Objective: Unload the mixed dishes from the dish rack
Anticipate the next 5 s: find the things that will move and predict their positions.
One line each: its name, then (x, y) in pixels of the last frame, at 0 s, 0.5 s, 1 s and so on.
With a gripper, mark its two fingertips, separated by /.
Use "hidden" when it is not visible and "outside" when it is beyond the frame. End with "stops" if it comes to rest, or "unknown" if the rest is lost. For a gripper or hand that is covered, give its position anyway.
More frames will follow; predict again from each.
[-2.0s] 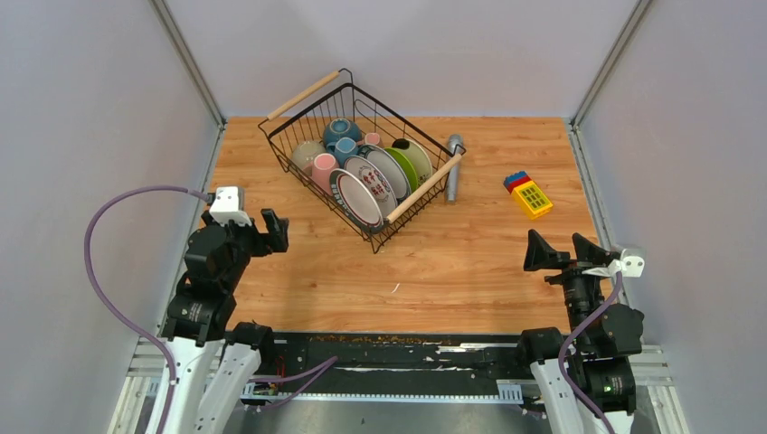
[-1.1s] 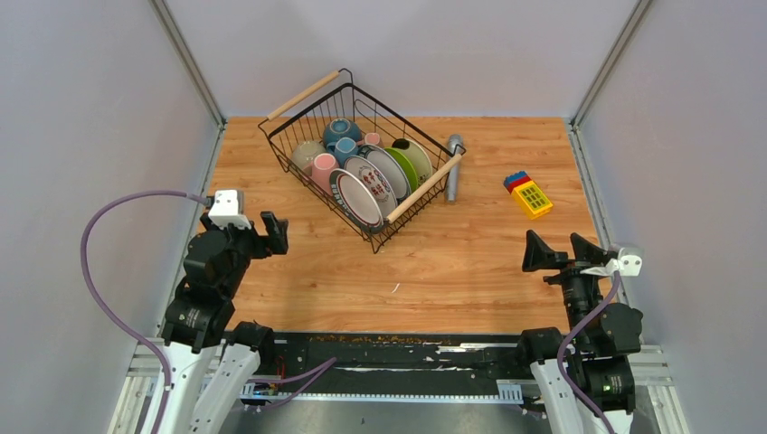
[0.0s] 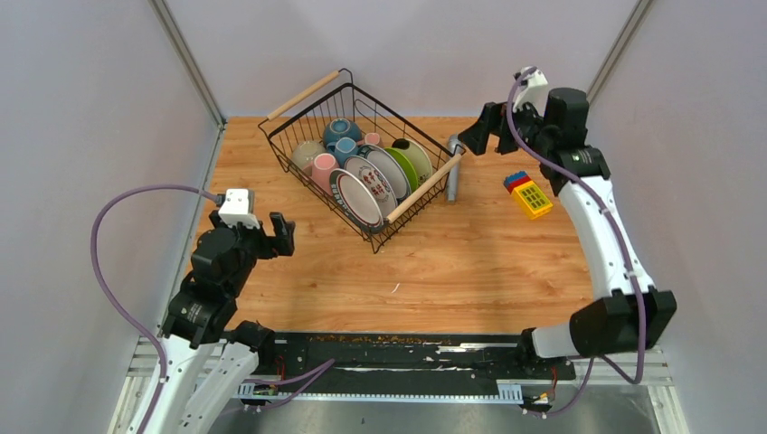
cream plate with dark patch: (411, 162) (411, 162) (411, 162) (411, 162) (411, 161) (411, 158) (414, 151) (408, 171) (392, 206) (377, 228) (367, 229)
robot's left gripper: (256, 221)/(293, 222) (263, 221)/(300, 224) (263, 221)/(300, 224) (264, 221)/(301, 225) (263, 221)/(300, 225) (262, 221)/(299, 224) (269, 222)/(305, 228) (286, 217)/(319, 228) (321, 214)/(344, 225) (350, 225)/(356, 227) (349, 229)/(349, 229)
robot's right gripper: (462, 135)/(491, 128) (420, 133)/(440, 123) (419, 147)/(427, 141) (420, 152)/(423, 150) (421, 149)/(422, 148) (415, 136)/(416, 135) (429, 132)/(430, 131) (438, 157)/(439, 157) (413, 209)/(414, 208) (401, 224)/(402, 223) (396, 226)/(414, 221)

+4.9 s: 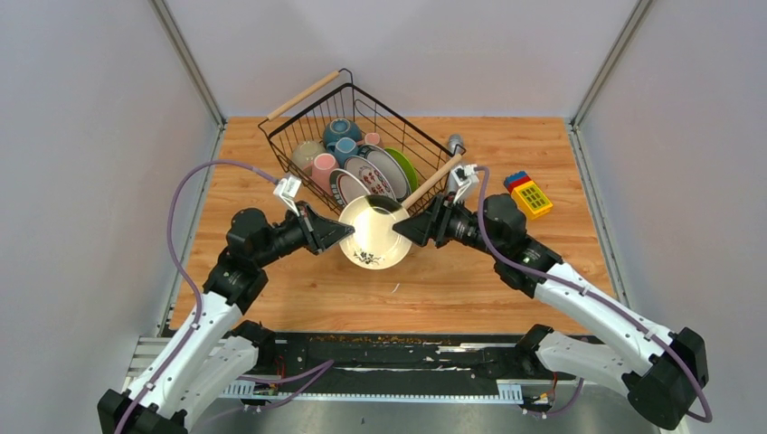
cream plate with dark patch: (375, 231) (344, 223) (291, 219) (270, 235) stops
robot's left gripper: (352, 227)/(352, 227) (323, 226)/(323, 226) (274, 232)/(274, 232) (256, 253)/(256, 253) (252, 256)/(253, 247) (255, 259)/(261, 229) (248, 248)/(266, 221) (265, 228)/(292, 215) (282, 231)/(312, 229) (265, 219)/(300, 217) (263, 220)/(298, 218)
robot's right gripper: (394, 225)/(405, 222) (424, 221)/(449, 214) (464, 225)/(494, 220) (487, 231)/(520, 226) (486, 232)/(519, 227) (476, 233)/(510, 227) (460, 216)/(497, 206) (425, 182)/(461, 165) (423, 157)/(445, 142) (411, 162)/(427, 148) (409, 169)/(420, 159)

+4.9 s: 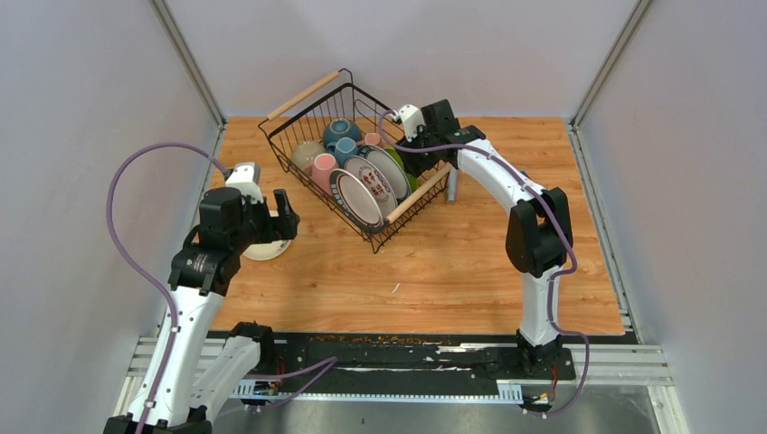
lime green plate: (398, 171) (398, 171) (398, 171) (403, 167) (408, 154) (416, 148) (396, 178) (377, 207) (364, 227) (354, 230) (327, 221)
robot's left gripper: (263, 220)/(298, 218) (262, 221)/(297, 219) (260, 221)/(296, 219) (259, 221)/(295, 219) (269, 225)/(303, 225) (284, 222)/(314, 225) (303, 223)/(328, 228) (316, 223)/(336, 227) (333, 228)/(340, 229) (330, 231)/(330, 231) (306, 232)/(306, 232)
robot's right gripper: (409, 169)/(421, 157) (409, 165)/(415, 160) (409, 162)/(411, 159) (410, 155)/(411, 154) (421, 134)/(422, 133) (436, 131)/(438, 130) (423, 164)/(425, 163) (403, 207)/(404, 207) (389, 217)/(390, 217) (383, 222)/(402, 217) (422, 215)/(449, 206)

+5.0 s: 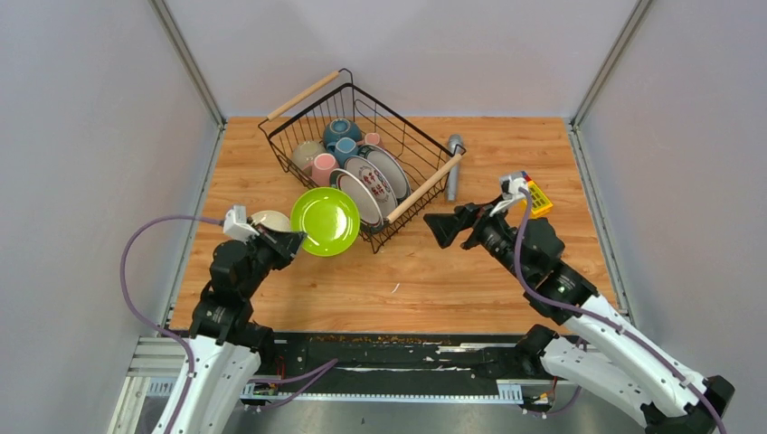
lime green plate: (325, 221) (287, 224) (270, 231) stops
robot's left gripper: (303, 233)/(303, 233) (272, 243)/(272, 243) (254, 250)/(254, 250) (249, 251)/(251, 243) (245, 258)/(256, 229) (243, 246)/(262, 220) (255, 236)/(279, 219) (279, 233)/(306, 227) stops
robot's right gripper: (426, 215)/(454, 206) (470, 217)/(505, 210) (476, 221)/(511, 215) (476, 222)/(512, 216) (476, 222)/(512, 216) (468, 219)/(504, 211) (429, 197)/(465, 182) (401, 179)/(432, 159) (392, 169)/(412, 153) (398, 167)/(402, 164) (397, 166)/(398, 164)

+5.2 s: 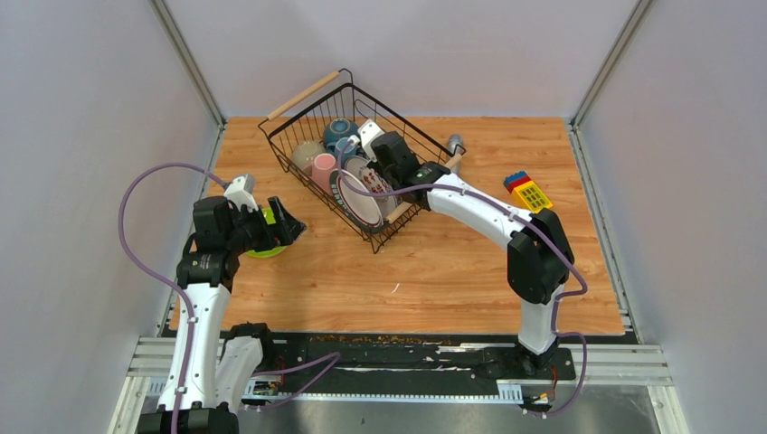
white plate with teal lettered rim: (383, 174) (390, 147) (417, 135) (456, 133) (517, 155) (518, 195) (507, 213) (498, 227) (495, 232) stops
robot's right gripper: (398, 163)/(399, 162) (409, 136)/(411, 135) (433, 117)/(435, 116) (481, 135)/(483, 134) (539, 167)/(540, 167) (536, 208)/(537, 209) (523, 228)/(523, 229) (514, 237)/(514, 240) (507, 233)/(512, 248) (505, 230)/(515, 259) (516, 235)/(530, 265)

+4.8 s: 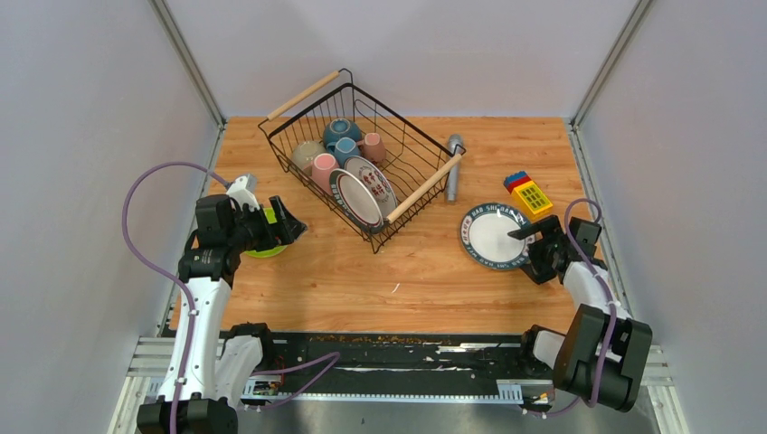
white plate with red pattern: (370, 186) (370, 186) (370, 186) (370, 186) (370, 186) (370, 186) (370, 186) (370, 186) (371, 180) (374, 155) (461, 125)
robot's right gripper: (510, 232)/(522, 262) (526, 226)/(544, 255) (514, 172)/(545, 186) (445, 160)/(477, 156) (390, 176)/(417, 162) (381, 185)/(399, 174) (384, 190)/(392, 184) (388, 184)/(389, 183) (384, 174)/(386, 173) (399, 155)/(401, 154) (488, 128)/(490, 128)

